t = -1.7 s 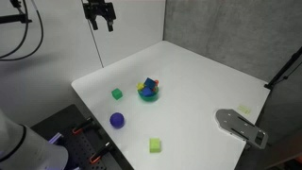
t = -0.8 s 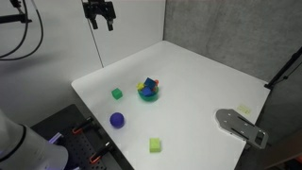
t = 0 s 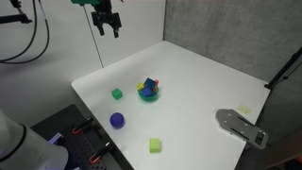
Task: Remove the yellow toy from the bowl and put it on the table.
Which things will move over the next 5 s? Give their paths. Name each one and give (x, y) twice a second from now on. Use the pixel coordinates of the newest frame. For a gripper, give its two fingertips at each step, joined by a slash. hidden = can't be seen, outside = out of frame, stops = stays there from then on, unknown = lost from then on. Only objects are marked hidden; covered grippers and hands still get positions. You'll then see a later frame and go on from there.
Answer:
gripper: (117, 38)/(104, 36) (127, 49)/(116, 45) (134, 58)/(124, 53) (138, 69)/(130, 64) (140, 81)/(132, 76) (139, 86)/(131, 82) (140, 87)/(132, 83) (141, 86)/(134, 82) (142, 85)/(137, 83) (141, 83)/(140, 82) (141, 80)/(140, 80)

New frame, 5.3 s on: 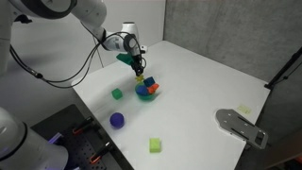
yellow star-shaped toy: (140, 78) (142, 71) (149, 69) (155, 79) (159, 93) (162, 98) (165, 97) stops
gripper: (139, 76)/(138, 76) (141, 69)/(140, 68) (148, 67)/(147, 67) (154, 77)/(153, 76) (158, 91)/(157, 90) (160, 101)/(158, 99) (160, 97)/(153, 89) (151, 81)/(143, 73) (144, 70)/(134, 63) (140, 54)/(128, 49) (134, 44)/(123, 41)

